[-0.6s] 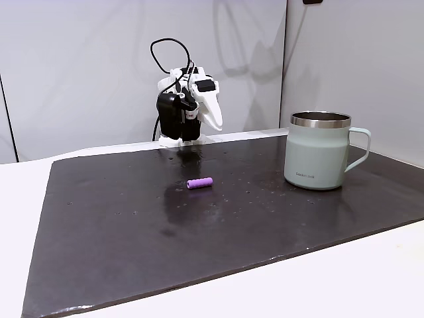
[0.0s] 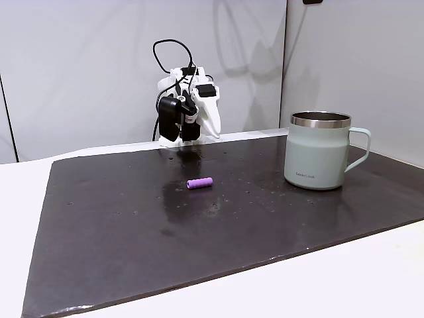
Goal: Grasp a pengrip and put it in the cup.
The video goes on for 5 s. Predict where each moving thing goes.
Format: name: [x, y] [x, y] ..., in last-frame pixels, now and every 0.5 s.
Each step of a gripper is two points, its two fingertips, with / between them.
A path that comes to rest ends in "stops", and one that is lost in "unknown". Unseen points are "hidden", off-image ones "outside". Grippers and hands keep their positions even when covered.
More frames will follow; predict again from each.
purple pen grip: [199, 183] [199, 183] [199, 183] [199, 183] [199, 183] [199, 183] [198, 182] [196, 154] [218, 125] [252, 104] [287, 82]
white robot gripper: [218, 134]/[217, 137] [213, 125]/[209, 129] [208, 116]/[201, 121] [203, 115]/[194, 119] [204, 144]/[194, 143] [205, 173]/[194, 167] [201, 186]/[194, 180] [198, 158]/[195, 154] [219, 128]/[215, 125] [254, 106]/[249, 104] [290, 83]/[283, 83]

